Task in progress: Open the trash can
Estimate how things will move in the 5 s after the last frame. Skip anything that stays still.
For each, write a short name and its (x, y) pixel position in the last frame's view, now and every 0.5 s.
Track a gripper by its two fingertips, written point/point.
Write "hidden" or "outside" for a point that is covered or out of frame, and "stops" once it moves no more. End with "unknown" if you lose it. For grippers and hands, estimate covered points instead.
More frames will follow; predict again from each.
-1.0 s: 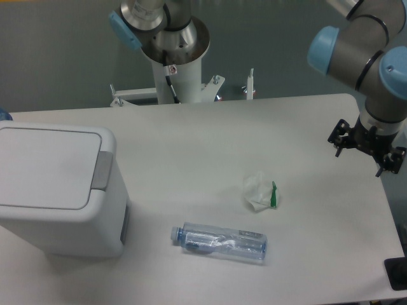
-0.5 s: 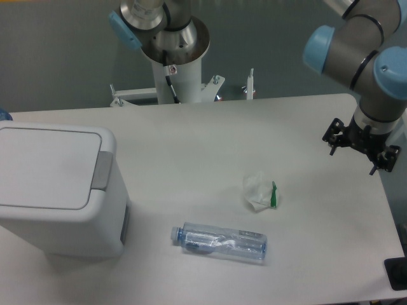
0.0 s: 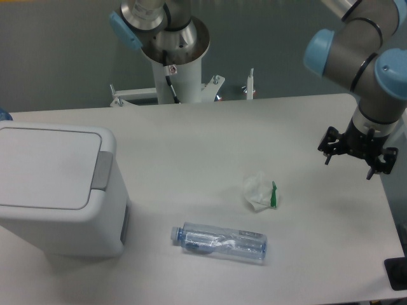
white trash can lid: (46, 168) (46, 168) (46, 168) (46, 168) (46, 168) (46, 168) (46, 168) (46, 168) (46, 168) (46, 168) (39, 161)
gripper: (367, 176)/(329, 161) (349, 186)/(309, 175) (326, 210)/(283, 204) (272, 184)/(226, 177) (193, 169)/(145, 161) (178, 174)/(129, 164) (158, 178)/(111, 167) (157, 182)/(111, 171) (156, 185)/(110, 174) stops

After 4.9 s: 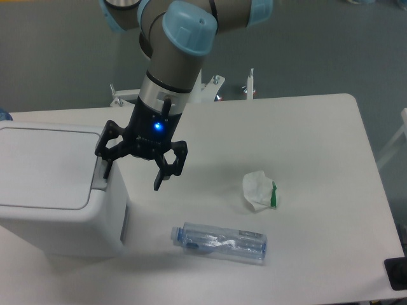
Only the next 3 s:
white trash can lid: (46, 168) (14, 139) (4, 146) (3, 149) stops
gripper: (154, 186)/(108, 176) (154, 187)/(109, 177) (154, 187)/(108, 177) (166, 191)/(119, 180) (223, 205)/(179, 200) (312, 198)/(270, 190) (338, 189)/(300, 175)

